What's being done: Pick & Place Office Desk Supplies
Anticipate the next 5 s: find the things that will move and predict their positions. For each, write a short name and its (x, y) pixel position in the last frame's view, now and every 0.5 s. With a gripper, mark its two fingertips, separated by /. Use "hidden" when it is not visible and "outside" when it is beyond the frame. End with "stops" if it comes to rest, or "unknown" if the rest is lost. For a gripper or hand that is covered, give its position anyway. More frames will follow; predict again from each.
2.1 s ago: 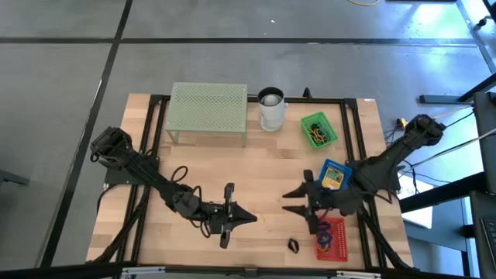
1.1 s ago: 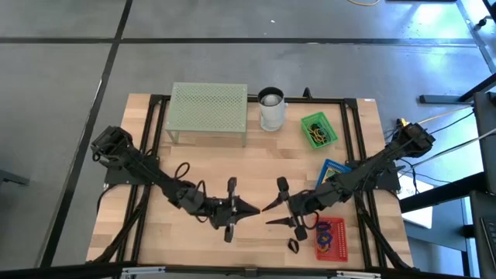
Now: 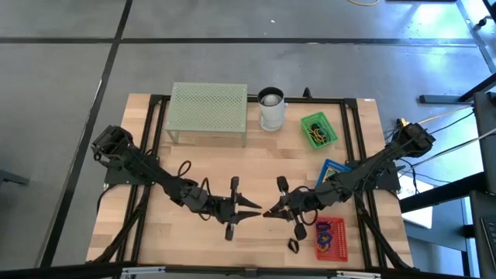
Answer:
yellow rubber band: (267, 212) (277, 170) hidden hidden hidden hidden hidden (319, 135) stops
robot's right gripper: (263, 216)/(263, 216) (275, 171)/(275, 171) (300, 133)/(300, 133) (315, 113)/(315, 113) (320, 116)/(321, 116) (318, 117)/(322, 116) (304, 145)/(311, 140) (289, 197)/(291, 192) (294, 236)/(292, 230) (295, 240)/(291, 230) (291, 246)/(285, 235)

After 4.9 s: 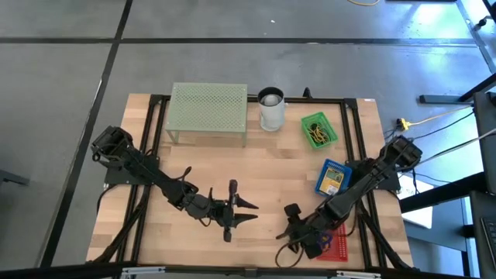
black looped band: (293, 246) (293, 243) (292, 241) (288, 222) (286, 194) (301, 153) hidden hidden hidden hidden hidden
robot's left gripper: (258, 208)/(258, 216) (258, 208)/(257, 215) (258, 208)/(257, 215) (257, 209)/(256, 217) (257, 210)/(257, 217) (257, 210)/(257, 217) (257, 210)/(257, 217) (258, 209)/(257, 216) (259, 197)/(259, 203) (264, 170)/(266, 176) (267, 167)/(268, 174)
robot's right gripper: (291, 243)/(286, 232) (294, 244)/(288, 233) (291, 240)/(290, 237) (283, 221)/(283, 221) (280, 181)/(281, 181) (294, 149)/(295, 149) (321, 128)/(321, 128) (326, 125)/(327, 124) (325, 123)/(333, 118) (318, 130)/(325, 124) (309, 144)/(314, 137)

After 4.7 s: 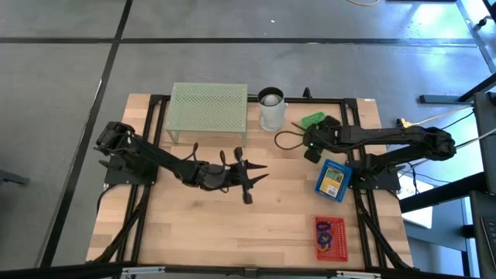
green plastic basket: (319, 130) (319, 130) (319, 130) (318, 130) (312, 132) (296, 144) (272, 162) (247, 176) (237, 174) stops
black looped band: hidden hidden hidden hidden hidden (293, 135) (264, 153) (237, 167) (225, 167) stops
robot's left gripper: (267, 168)/(269, 174) (266, 168)/(267, 174) (264, 169)/(265, 175) (264, 169)/(265, 175) (263, 170)/(264, 175) (263, 169)/(264, 175) (252, 166)/(254, 172) (240, 181)/(242, 187) (233, 188)/(235, 193) stops
robot's right gripper: (312, 139)/(317, 132) (310, 140)/(316, 135) (309, 139)/(316, 134) (309, 142)/(315, 138) (309, 144)/(310, 143) (302, 162)/(302, 162) (278, 181)/(278, 181) (252, 191)/(252, 191) (242, 187)/(242, 185) (256, 188)/(257, 179) (297, 188)/(300, 180)

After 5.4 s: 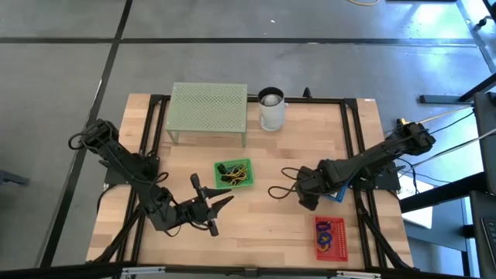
blue basket with card pack: (333, 181) (333, 181) (333, 181) (333, 181) (328, 182) (300, 176) (266, 168) (259, 165) stops
robot's right gripper: (309, 191)/(313, 184) (316, 190)/(321, 184) (322, 196)/(328, 190) (322, 197)/(327, 191) (319, 195)/(320, 195) (280, 190)/(280, 190) (259, 186)/(259, 186) (256, 182)/(256, 181) (261, 185)/(263, 177) (293, 202)/(298, 195) (319, 225)/(321, 215)

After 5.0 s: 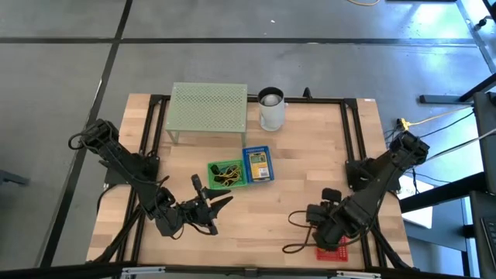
red basket with hair ties: (331, 239) (331, 239) (320, 237) (310, 235) (276, 219) (260, 214) (257, 213) stops
robot's left gripper: (231, 191)/(232, 196) (231, 191)/(232, 196) (231, 191)/(232, 196) (231, 191)/(232, 196) (231, 191)/(232, 196) (231, 191)/(232, 196) (231, 191)/(232, 196) (231, 191)/(232, 196) (231, 190)/(233, 195) (239, 174)/(242, 181) (220, 187)/(219, 194)
robot's right gripper: (319, 225)/(321, 215) (329, 220)/(329, 212) (325, 223)/(325, 216) (314, 219)/(314, 218) (271, 197)/(271, 196) (256, 199)/(256, 198) (257, 198)/(257, 192) (271, 192)/(269, 185) (292, 177)/(292, 171) (299, 175)/(300, 169) (303, 163)/(305, 159)

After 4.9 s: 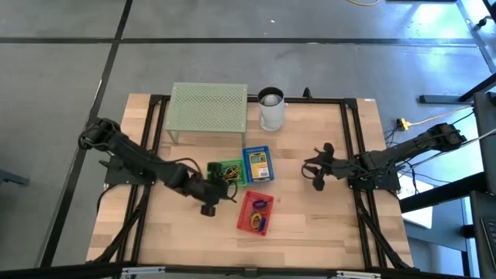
green plastic basket: (227, 174) (227, 174) (227, 174) (227, 175) (228, 177) (216, 150) (205, 122) (195, 106) (189, 105) (185, 104) (185, 104)
yellow rubber band: (231, 174) (231, 174) (231, 174) (231, 175) (232, 175) (220, 147) (207, 119) (200, 102) hidden hidden hidden
robot's left gripper: (228, 187)/(227, 194) (206, 182)/(202, 189) (212, 177)/(207, 181) (209, 179)/(209, 180) (214, 188)/(214, 188) (217, 181)/(217, 181) (206, 151)/(206, 151) (187, 123)/(187, 123) (178, 126)/(178, 127) stops

